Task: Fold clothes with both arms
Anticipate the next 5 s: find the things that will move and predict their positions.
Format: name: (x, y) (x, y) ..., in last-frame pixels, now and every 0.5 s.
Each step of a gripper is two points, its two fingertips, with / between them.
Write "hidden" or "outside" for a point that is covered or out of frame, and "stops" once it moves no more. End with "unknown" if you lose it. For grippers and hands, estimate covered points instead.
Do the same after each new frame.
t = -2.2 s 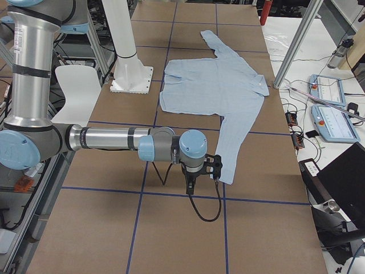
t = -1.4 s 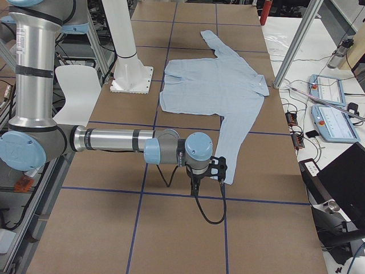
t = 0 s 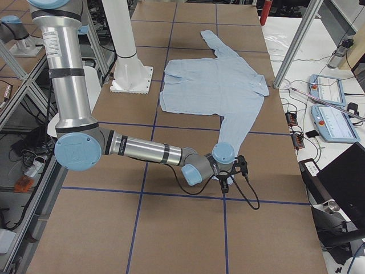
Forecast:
light blue shirt: (218, 93) (218, 93) (218, 93) (218, 93) (218, 93) (218, 92) (218, 90) (218, 87) (217, 85) stops
robot's right gripper: (219, 172)/(223, 189) (215, 169)/(219, 185) (214, 171)/(217, 183) (214, 176)/(215, 180) (215, 176)/(215, 178) (219, 168)/(219, 168) (234, 122)/(234, 122) (237, 79)/(237, 79) (234, 60)/(234, 60) (231, 56)/(231, 56) (226, 60)/(226, 61)

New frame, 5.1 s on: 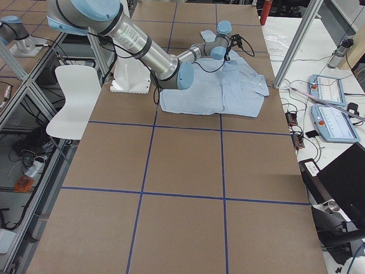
robot's left gripper: outside outside (215, 3)/(215, 7) (210, 16)/(210, 20) (207, 24)/(207, 28) (207, 27)/(207, 31) (208, 29)/(208, 32) stops
robot's right gripper: (225, 60)/(225, 60) (220, 52)/(223, 58) (220, 49)/(223, 58) (224, 60)/(226, 69) (223, 71)/(226, 81) (222, 74)/(226, 84) stops

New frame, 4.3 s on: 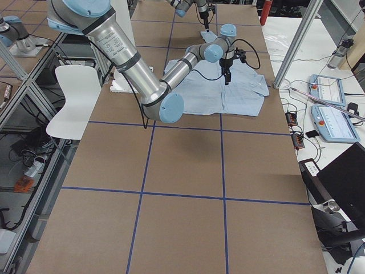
robot's left gripper: (208, 30)/(208, 32) (208, 31)/(208, 33) (208, 31)/(208, 33) (208, 32)/(208, 33) (207, 32)/(207, 32) (207, 32)/(207, 32) (213, 33)/(213, 33) (216, 36)/(216, 36) (223, 39)/(223, 39) (229, 42)/(229, 42) (243, 50)/(243, 50)
robot's right gripper: (223, 75)/(226, 85) (223, 75)/(226, 85) (223, 75)/(226, 85) (223, 77)/(226, 87) (223, 80)/(226, 90) (224, 82)/(227, 93) (226, 97)/(231, 108) (225, 112)/(231, 125) (225, 114)/(231, 127) stops

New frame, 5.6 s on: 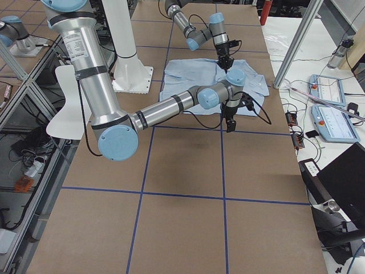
robot's left gripper: (229, 76)/(229, 76) (223, 81)/(223, 81) (221, 82)/(224, 81) (211, 71)/(217, 70) (200, 52)/(203, 53) (196, 43)/(199, 44) stops
robot's right gripper: (223, 118)/(228, 131) (222, 120)/(227, 133) (222, 120)/(227, 133) (218, 117)/(222, 130) (195, 106)/(196, 118) (175, 99)/(175, 110) (170, 102)/(169, 112) (169, 104)/(168, 112) (167, 106)/(166, 113) (167, 108)/(166, 114) (166, 110)/(166, 114)

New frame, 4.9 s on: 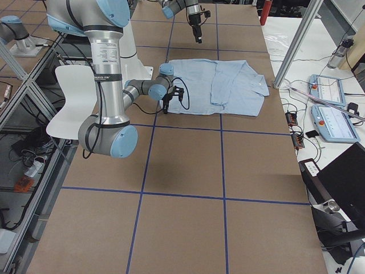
robot's left gripper: (198, 43)/(200, 44) (198, 43)/(201, 45) (194, 46)/(197, 49) (181, 53)/(184, 58) (176, 57)/(178, 62) (174, 59)/(176, 63) (173, 60)/(175, 63) (173, 60)/(174, 63) (172, 61)/(173, 63) stops
robot's right gripper: (166, 109)/(166, 114) (166, 111)/(166, 111) (167, 108)/(167, 109) (168, 106)/(168, 106) (169, 106)/(169, 106) (170, 106)/(170, 106) stops

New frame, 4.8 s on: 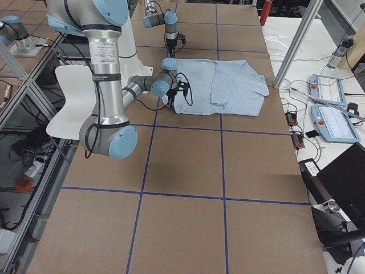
light blue shirt: (214, 87) (215, 87) (216, 86) (216, 86) (217, 86) (218, 85) (219, 85) (220, 85) (221, 85) (224, 84) (228, 84)
robot's left gripper: (172, 62)/(172, 62) (173, 60)/(173, 60) (176, 58)/(176, 58) (177, 55)/(177, 55) (180, 53)/(180, 53) (181, 52)/(181, 52) (183, 50)/(183, 50) (184, 49)/(184, 49) (186, 48)/(186, 48) (193, 43)/(194, 43) (206, 41)/(206, 41)
robot's right gripper: (172, 107)/(172, 107) (174, 106)/(174, 106) (177, 103)/(177, 103) (180, 102)/(180, 102) (182, 102)/(182, 102) (185, 102)/(185, 102) (187, 102)/(187, 102) (187, 102)/(187, 102) (190, 99)/(190, 99) (198, 94)/(198, 94) (213, 94)/(213, 94)

